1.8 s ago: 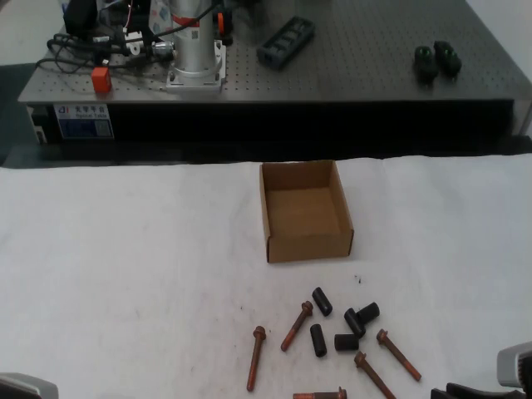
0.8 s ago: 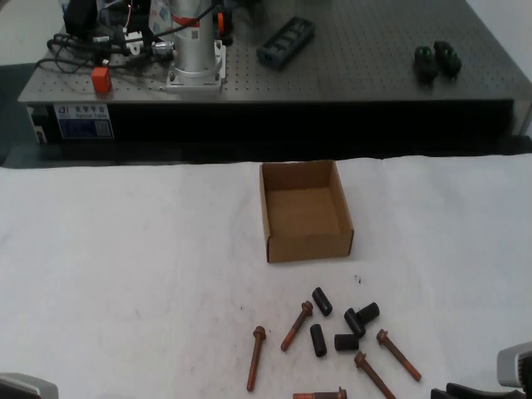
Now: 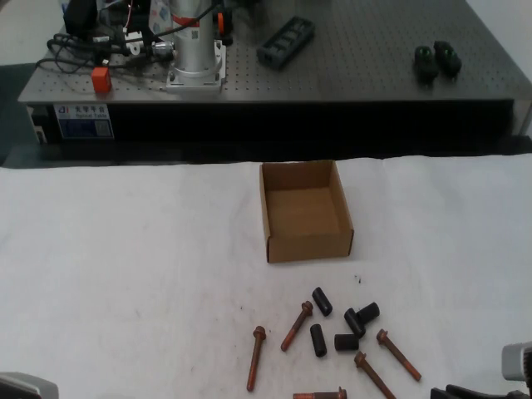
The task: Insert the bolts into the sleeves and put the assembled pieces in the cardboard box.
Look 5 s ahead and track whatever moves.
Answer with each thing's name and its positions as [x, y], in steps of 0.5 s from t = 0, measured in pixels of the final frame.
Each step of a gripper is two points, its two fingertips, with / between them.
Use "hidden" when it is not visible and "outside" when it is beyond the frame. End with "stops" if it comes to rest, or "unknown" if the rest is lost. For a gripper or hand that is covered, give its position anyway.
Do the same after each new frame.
rusty flange bolt: [398, 355] [398, 355] [398, 355] [398, 355] [397, 356] [404, 333] [442, 307] [493, 333] [511, 344] stops
left gripper: outside outside outside [119, 397]/[114, 396] [119, 397]/[114, 396] [138, 386]/[127, 384] [205, 340]/[194, 328] [294, 311]/[297, 288] [344, 343]/[345, 317] [349, 359]/[349, 332] [346, 354]/[346, 338]
right gripper: [433, 396]/[448, 391] [414, 377]/[431, 370] [395, 358]/[415, 350] [385, 354]/[406, 343] [389, 363]/[405, 353] [398, 334]/[407, 328] [432, 305]/[440, 298] [478, 328]/[486, 318] [498, 334]/[504, 323] stops

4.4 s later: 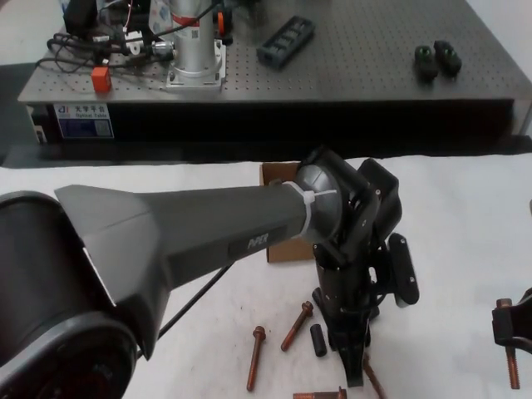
rusty flange bolt: [510, 342] [510, 342] [465, 273] [413, 194] [362, 114] [355, 109] [350, 129] [330, 175] [325, 180] [323, 181] [324, 205]
thick black sleeve: hidden hidden hidden hidden [338, 177] [335, 178] [336, 179] [332, 164] [327, 165] [322, 171] [323, 197]
left gripper: [350, 359]/[350, 331] [346, 355]/[346, 337] [347, 307]/[344, 291] [348, 252]/[341, 237] [350, 197]/[339, 183] [346, 191]/[335, 176] [346, 192]/[335, 177] [344, 175]/[333, 162] [336, 173]/[325, 166] [328, 174]/[317, 174] [329, 200]/[316, 201]
right gripper: [497, 332]/[504, 322] [497, 332]/[504, 322] [455, 261]/[462, 251] [407, 178]/[415, 169] [358, 95]/[367, 87] [352, 91]/[361, 82] [347, 112]/[356, 104] [341, 133]/[349, 122] [400, 175]/[406, 165] [464, 217]/[469, 208] [463, 223]/[468, 214]

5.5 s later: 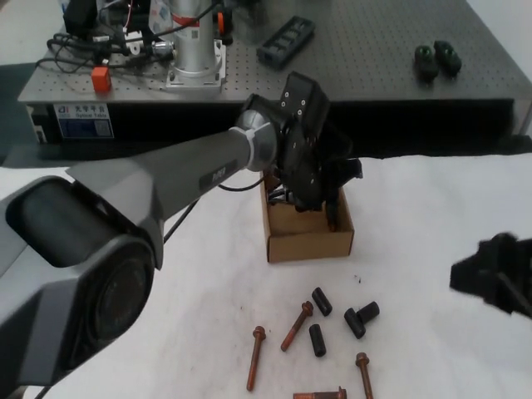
rusty flange bolt: [366, 381] [366, 381] [371, 381] [406, 375] [475, 366] [508, 372] [507, 375] [495, 362] [440, 273] [392, 144] [378, 182]
slim black sleeve: [318, 340] [318, 340] [318, 340] [318, 340] [318, 340] [318, 340] [319, 339] [322, 337] hidden [356, 273] [359, 270]
left gripper: [332, 204]/[303, 207] [301, 131]/[269, 134] [272, 154]/[246, 158] [284, 233]/[257, 234] [329, 326]/[295, 323] [334, 352]/[303, 353] [335, 350]/[309, 352] [332, 336]/[316, 338] [339, 295]/[324, 292] [361, 294]/[352, 280] [364, 291]/[355, 278]
right gripper: [453, 280]/[459, 269] [376, 367]/[398, 359] [365, 383]/[382, 377] [399, 371]/[410, 367] [466, 358]/[478, 354] [497, 363]/[510, 359] [496, 368]/[509, 364] [484, 354]/[497, 349] [432, 257]/[441, 249] [386, 127]/[396, 118] [371, 163]/[379, 154]

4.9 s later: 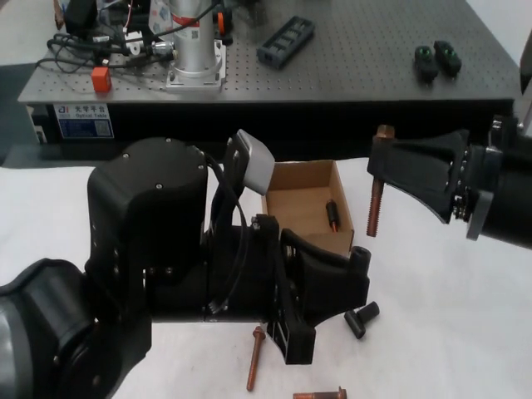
rusty flange bolt: [378, 180] [375, 190] [372, 201] [365, 217] [352, 241] [321, 162] [315, 174] [318, 215] stops
slim black sleeve: [358, 269] [361, 270] [363, 271] [362, 262] [353, 239] [320, 151] [314, 167] [315, 212] stops
left gripper: [363, 291]/[355, 278] [366, 292]/[357, 278] [368, 293]/[359, 279] [367, 283]/[358, 269] [360, 256]/[351, 243] [327, 158]/[316, 154] [323, 167]/[302, 168] [327, 208]/[296, 211] [307, 148]/[274, 153] [253, 98]/[223, 102] [226, 129]/[202, 133]
right gripper: [372, 160]/[380, 152] [368, 171]/[376, 163] [364, 182]/[372, 174] [364, 187]/[373, 178] [371, 183]/[379, 172] [442, 183]/[448, 173] [461, 191]/[467, 181] [464, 200]/[470, 190] [413, 269]/[427, 258] [353, 325]/[377, 311] [342, 337]/[365, 322]

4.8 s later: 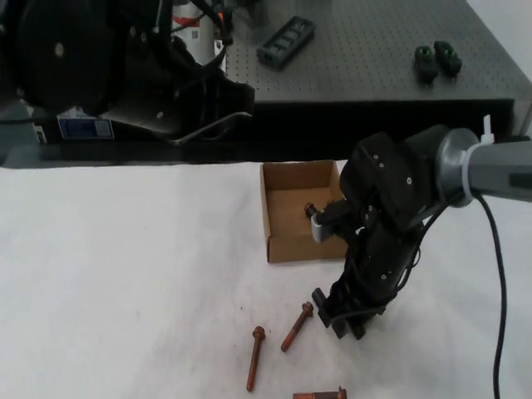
rusty flange bolt: [297, 326] [297, 326] [297, 326] [297, 326] [297, 326] [297, 326] [297, 326] [300, 328] [310, 304] [314, 153] [321, 122]
slim black sleeve: [355, 323] hidden hidden [350, 328] [352, 331] [417, 294] [471, 276] [476, 280] [464, 280] [381, 269] [341, 231]
left gripper: [226, 130]/[202, 133] [226, 129]/[202, 132] [226, 128]/[202, 131] [226, 137]/[202, 140] [229, 156]/[208, 160] [279, 252]/[259, 245] [315, 320]/[295, 305] [310, 330]/[300, 321] [317, 307]/[308, 300] [321, 144]/[312, 135] [328, 107]/[320, 97]
right gripper: [340, 333]/[365, 318] [345, 344]/[365, 328] [344, 345]/[362, 332] [343, 337]/[358, 327] [348, 342]/[362, 332] [411, 303]/[423, 294] [462, 284]/[474, 276] [468, 289]/[479, 281] [456, 290]/[467, 282] [375, 281]/[381, 270] [335, 241]/[341, 230]

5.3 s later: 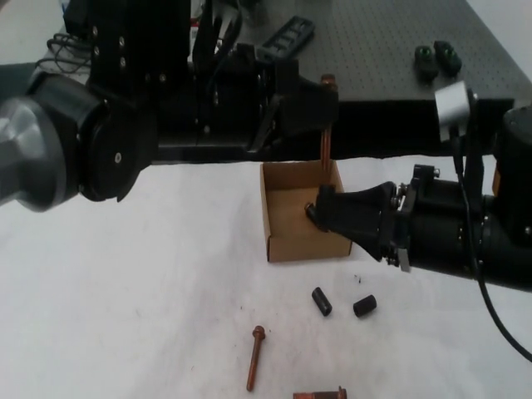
rusty flange bolt: [327, 126] [332, 126] [333, 131] [321, 158] [309, 185] [305, 203] [302, 218] [302, 218] [302, 218] [302, 218] hidden
slim black sleeve: [326, 204] [329, 172] [329, 149] [319, 164] [308, 178] [303, 199] [299, 215] [299, 215] [299, 215] [299, 215] hidden
slim black sleeve: [322, 301] [322, 301] [322, 301] [322, 301] [322, 301] [322, 301] [322, 301] [323, 301] [327, 299] [375, 270] [462, 216]
left gripper: [334, 109]/[326, 99] [340, 109]/[332, 98] [341, 109]/[334, 97] [322, 103]/[315, 92] [303, 98]/[297, 86] [300, 100]/[294, 88] [298, 101]/[291, 90] [298, 101]/[291, 90] [298, 107]/[291, 95] [304, 171]/[292, 159] [318, 283]/[293, 273]
right gripper: [319, 213]/[326, 203] [321, 185]/[329, 175] [321, 165]/[329, 155] [312, 174]/[322, 167] [303, 183]/[315, 180] [314, 186]/[333, 180] [321, 212]/[345, 203] [318, 293]/[338, 281] [322, 308]/[336, 298] [369, 279]/[382, 270] [455, 224]/[467, 215]

